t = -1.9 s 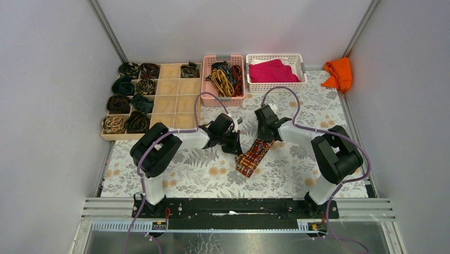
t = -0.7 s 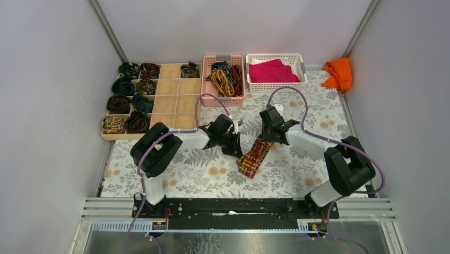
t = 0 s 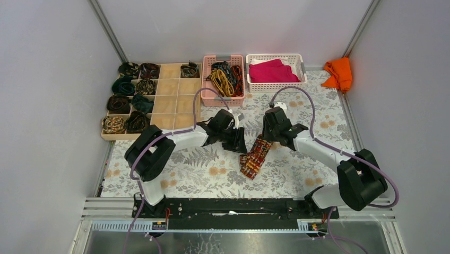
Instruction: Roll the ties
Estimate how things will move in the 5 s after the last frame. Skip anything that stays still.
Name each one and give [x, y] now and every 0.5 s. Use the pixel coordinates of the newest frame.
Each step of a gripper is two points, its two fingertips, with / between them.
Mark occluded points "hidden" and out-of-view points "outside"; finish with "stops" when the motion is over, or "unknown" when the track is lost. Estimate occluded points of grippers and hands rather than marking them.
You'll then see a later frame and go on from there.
robot's left gripper: [240, 151]/[247, 152] [239, 155]/[241, 155] [231, 152]/[240, 153] [230, 149]/[238, 150] [232, 152]/[238, 152] [232, 151]/[236, 151] [232, 150]/[234, 150] [236, 158]/[237, 158] [242, 162]/[243, 162] [241, 160]/[242, 160] [232, 151]/[233, 151]
robot's right gripper: [263, 134]/[269, 135] [263, 135]/[269, 135] [261, 137]/[267, 137] [260, 136]/[266, 136] [260, 138]/[266, 138] [260, 138]/[266, 138] [264, 149]/[264, 149] [263, 172]/[263, 172] [254, 171]/[254, 171] [250, 171]/[250, 171] [253, 177]/[253, 177]

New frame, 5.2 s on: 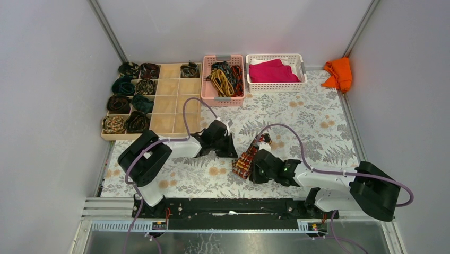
red and orange patterned tie: [249, 156] [248, 159] [245, 156] [245, 147] [250, 138] [250, 138] [250, 138] [250, 138] [249, 139] [247, 140] [247, 141]
robot's left gripper: [237, 156]/[237, 156] [236, 160]/[236, 160] [236, 149]/[236, 149] [239, 137]/[239, 137] [237, 136]/[237, 136] [233, 135]/[233, 135] [232, 136]/[232, 136] [238, 117]/[238, 117] [255, 133]/[255, 133] [246, 139]/[246, 139] [240, 144]/[240, 144]
robot's right gripper: [250, 178]/[250, 178] [240, 177]/[240, 177] [231, 169]/[231, 169] [235, 152]/[235, 152] [250, 155]/[251, 154] [255, 153]/[257, 153] [259, 139]/[263, 139] [256, 130]/[256, 130] [257, 130]/[257, 130] stops

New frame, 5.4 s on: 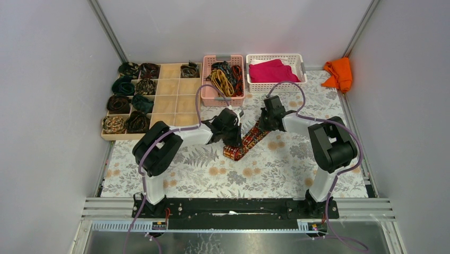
red and orange patterned tie: [246, 142] [246, 142] [247, 142] [249, 141] [250, 140] [251, 140] [252, 140] stops
robot's left gripper: [242, 146]/[242, 146] [244, 143]/[248, 144] [233, 130]/[238, 130] [232, 138]/[235, 138] [235, 137]/[237, 137] [241, 138]/[243, 138] [237, 128]/[244, 128] [220, 126]/[222, 126] [200, 122]/[203, 121] [194, 123]/[197, 122] [193, 123]/[195, 123]
robot's right gripper: [259, 128]/[259, 128] [260, 128]/[260, 128] [261, 127]/[261, 127] [262, 127]/[262, 127] [262, 127]/[262, 127] [262, 127]/[262, 127] [262, 127]/[262, 127] [260, 125]/[261, 125] [240, 141]/[252, 133] [231, 154]/[242, 142] [235, 154]/[244, 142]

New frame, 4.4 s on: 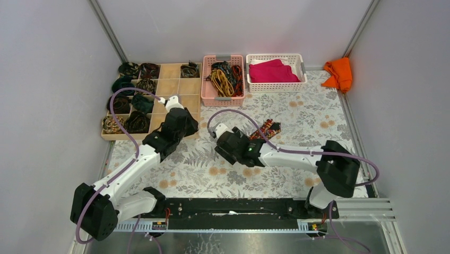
red and orange patterned tie: [254, 139] [255, 139] [258, 138] [253, 138] [243, 140] [248, 139] [254, 139] [253, 140] [251, 140] [253, 141] [255, 141]
robot's left gripper: [194, 123]/[197, 122] [193, 123]/[195, 123] [195, 124]/[197, 123] [194, 122]/[194, 122] [198, 122]/[198, 122] [212, 118]/[212, 118] [238, 118]/[238, 118] [240, 125]/[240, 125] [242, 126]/[242, 126] [252, 133]/[252, 133] [253, 133]/[253, 133]
robot's right gripper: [231, 153]/[241, 142] [235, 154]/[244, 142] [242, 145]/[248, 140] [234, 143]/[238, 140] [231, 137]/[235, 137] [242, 137]/[245, 137] [252, 135]/[254, 136] [249, 136]/[250, 137] [249, 138]/[250, 139] [252, 138]/[253, 140] [255, 135]/[259, 138]

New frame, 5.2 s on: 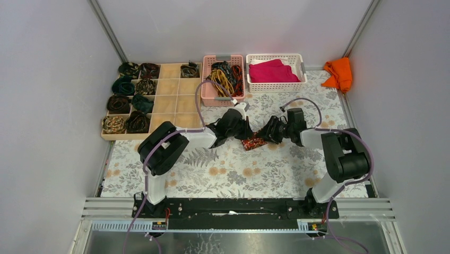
robot's right gripper: [256, 135]/[261, 138] [265, 132]/[270, 134] [268, 130]/[273, 132] [266, 127]/[270, 128] [264, 126]/[268, 127] [264, 126]/[264, 126] [266, 125]/[266, 125] [271, 138]/[271, 138] [272, 138]/[275, 139] [273, 133]/[278, 134] [271, 132]/[275, 133]

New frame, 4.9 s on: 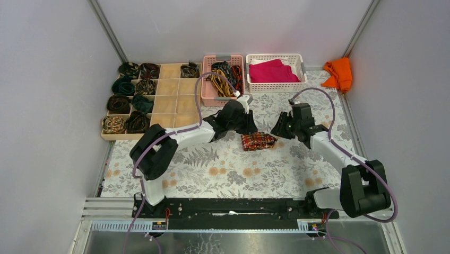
red and orange patterned tie: [258, 141] [258, 141] [258, 141] [257, 141] [255, 142] [256, 142] [244, 140] [231, 138] [234, 137] [238, 137] [241, 137]
robot's left gripper: [254, 129]/[257, 129] [223, 119]/[226, 118] [206, 117]/[209, 116] [202, 118]/[205, 117] [202, 116]/[204, 116] [198, 116]/[198, 116] [192, 115]/[192, 115] [193, 116]/[193, 116] [205, 116]/[205, 116] [219, 121]/[219, 121] [226, 122]/[226, 122]
robot's right gripper: [271, 132]/[275, 133] [257, 132]/[264, 131] [241, 138]/[254, 133] [240, 144]/[254, 138] [245, 144]/[259, 140] [250, 141]/[258, 140] [229, 140]/[236, 139] [223, 137]/[228, 137] [231, 136]/[237, 137] [234, 134]/[243, 137] [241, 132]/[250, 135]

